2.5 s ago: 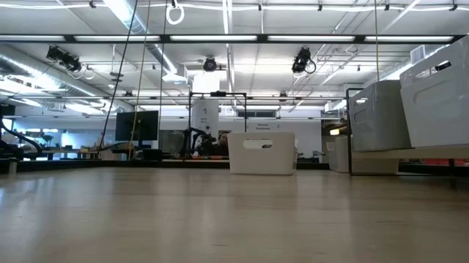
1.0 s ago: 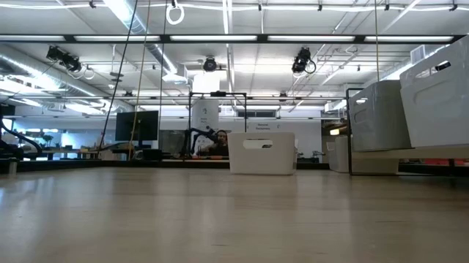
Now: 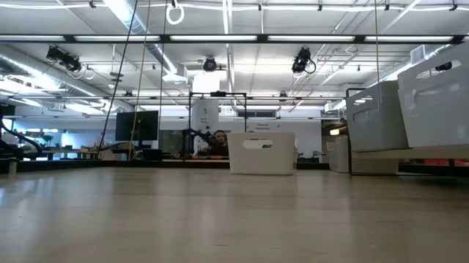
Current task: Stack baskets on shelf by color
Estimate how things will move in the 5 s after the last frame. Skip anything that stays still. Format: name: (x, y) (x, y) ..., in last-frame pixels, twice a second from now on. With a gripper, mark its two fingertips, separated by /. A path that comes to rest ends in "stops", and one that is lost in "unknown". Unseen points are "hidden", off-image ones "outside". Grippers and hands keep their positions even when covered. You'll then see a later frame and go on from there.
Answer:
robot's right gripper: outside outside outside outside outside outside outside outside outside outside (408, 79)/(431, 80)

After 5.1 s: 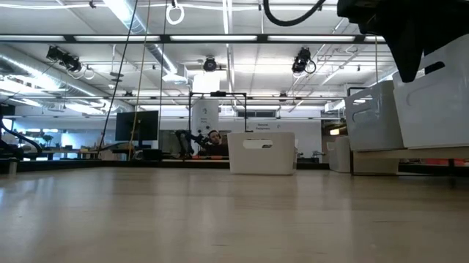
gray plastic basket: (363, 155) (363, 155) (363, 155) (363, 155) (363, 155) (363, 155) (362, 155) (362, 154) (362, 154) (343, 107) (317, 41)
robot's left gripper: outside outside (227, 55)/(226, 48) (241, 63)/(240, 56) (248, 100)/(249, 95) (250, 98)/(253, 91) (251, 82)/(254, 73) (248, 73)/(251, 63) (248, 69)/(251, 60) (255, 63)/(257, 53) (255, 62)/(258, 52)
robot's right gripper: (408, 79)/(431, 80) (369, 32)/(386, 41) (346, 31)/(354, 39) (333, 71)/(341, 75) (336, 85)/(342, 88) (344, 115)/(348, 117) (337, 128)/(343, 130) (339, 140)/(345, 141) (342, 139)/(342, 139) (330, 90)/(330, 90) (325, 18)/(325, 18)

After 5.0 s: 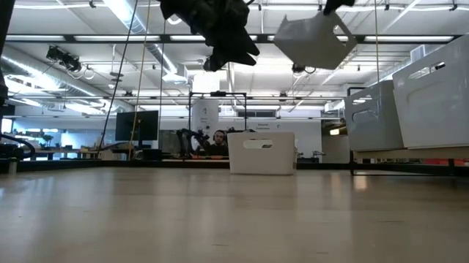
gray plastic basket: (317, 41) (341, 42) (366, 40) (381, 43) (398, 44) (412, 46) (408, 62) (405, 75) stops
robot's left gripper: (255, 62)/(258, 52) (260, 53)/(263, 40) (265, 36)/(268, 21) (243, 3)/outside outside outside outside outside outside (212, 15)/outside outside
robot's right gripper: (325, 18)/(325, 18) (323, 8)/(324, 8) (335, 4)/(335, 4) (338, 19)/(339, 19) (343, 12)/(343, 12) (365, 33)/(366, 33) (360, 36)/(364, 37) (353, 40)/(356, 40) (372, 21)/(374, 23) (391, 3)/(384, 18) (425, 29)/(411, 47)

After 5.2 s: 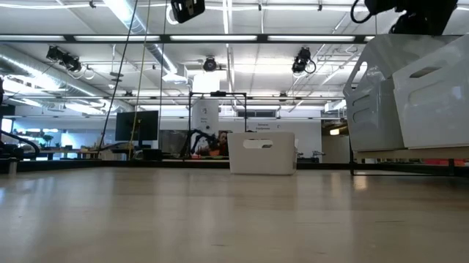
gray plastic basket: (405, 75) (408, 76) (411, 77) (411, 67) (409, 68) (407, 72) (406, 75) (406, 75) (409, 71) (413, 62) (410, 67)
robot's left gripper: outside outside outside outside outside outside outside (222, 6)/outside (226, 7)/outside (232, 14)/(233, 1) (234, 12)/outside
robot's right gripper: (438, 32)/(424, 49) (431, 46)/(430, 48) (428, 50)/(428, 50) (441, 35)/(441, 35) (429, 44)/(429, 44) (428, 45)/(422, 49) (429, 40)/(418, 51) (423, 40)/(416, 51) (418, 45)/(418, 46) (426, 18)/(426, 18) (428, 40)/(428, 41)

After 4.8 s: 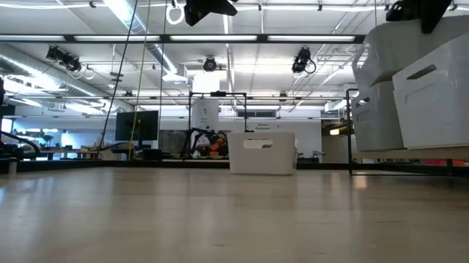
gray plastic basket: (412, 56) (407, 83) (402, 102) stops
white plastic basket: (262, 153) (262, 153) (262, 153) (262, 153) (262, 153) (262, 153) (262, 153) (262, 153) (261, 153) (267, 101) (311, 11)
robot's left gripper: (234, 12)/outside (234, 11)/outside (234, 11)/outside (237, 47)/(240, 38) (236, 82)/(238, 75) (245, 91)/(248, 82) (244, 119)/(244, 111) (247, 148)/(247, 146) (250, 152)/(250, 152) (252, 94)/(252, 94) outside
robot's right gripper: (425, 32)/(425, 32) (433, 53)/(431, 55) (426, 49)/(419, 56) (399, 20)/(396, 30) outside outside outside outside outside outside outside

